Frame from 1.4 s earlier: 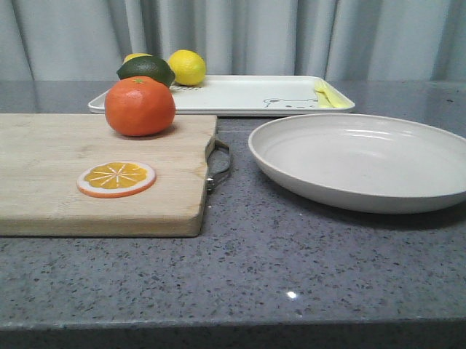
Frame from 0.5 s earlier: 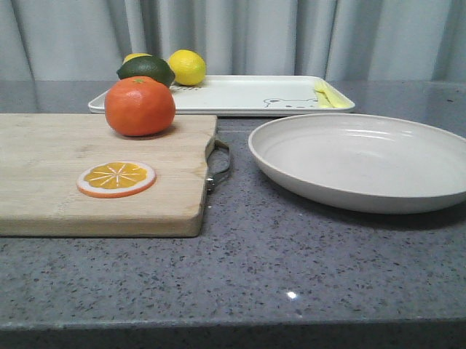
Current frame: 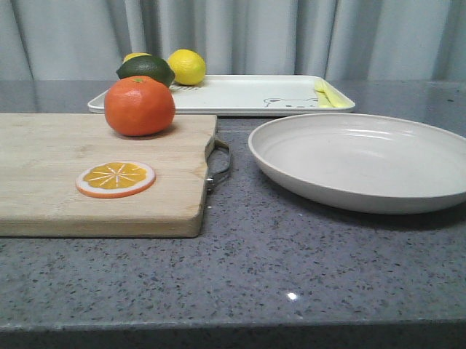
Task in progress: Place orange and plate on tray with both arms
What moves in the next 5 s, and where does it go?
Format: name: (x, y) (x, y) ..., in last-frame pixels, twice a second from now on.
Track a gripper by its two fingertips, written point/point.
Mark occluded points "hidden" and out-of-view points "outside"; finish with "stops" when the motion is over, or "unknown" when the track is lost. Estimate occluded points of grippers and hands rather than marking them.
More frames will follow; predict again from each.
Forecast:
robot's left gripper: outside outside outside outside outside outside (97, 37)/(151, 11) (139, 92)/(189, 73) (153, 116)/(204, 99) (156, 114)/(200, 100) (160, 113)/(197, 100)

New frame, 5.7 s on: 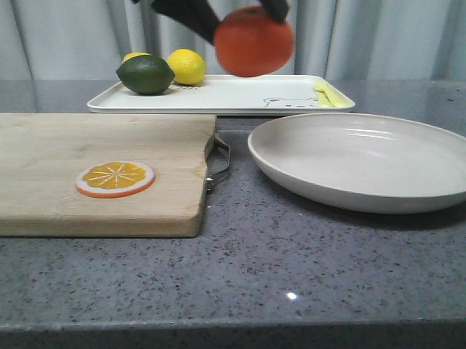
whole orange: (254, 41) (344, 96) (345, 135) (342, 136) (342, 136) (342, 136) (342, 136) (342, 136) (342, 136) (340, 136) (333, 136)
robot's left gripper: (279, 44)/(324, 22) (379, 118)/(432, 105) (370, 136)/(425, 126) (370, 122)/(435, 109) (354, 64)/(382, 59) outside outside outside outside stops
robot's right gripper: outside outside outside outside outside outside outside outside outside (444, 140)/outside (455, 143)/outside

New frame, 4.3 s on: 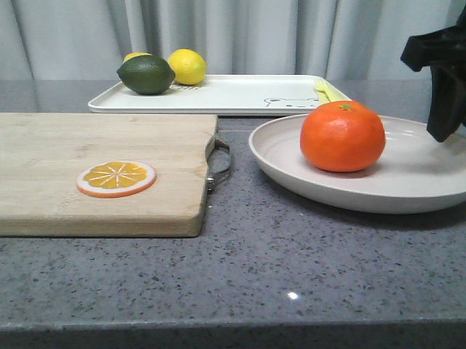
whole orange: (342, 136) (335, 136) (328, 135) (321, 135) (281, 96) (242, 57) (229, 53) (234, 69) (233, 75) (232, 80) (232, 80)
round white plate: (368, 162) (361, 162) (355, 161) (348, 161) (305, 116) (262, 70) (247, 64) (251, 79) (250, 84) (250, 89) (250, 89)
robot's right gripper: (447, 127)/outside (446, 145)/outside (453, 137)/(459, 137) (438, 134)/(443, 134) (395, 44)/(399, 44) (329, 36)/(332, 37) (322, 50)/(324, 51) (317, 75)/(320, 75) (317, 75)/(320, 76) (315, 68)/(323, 71) (338, 65)/(342, 66)

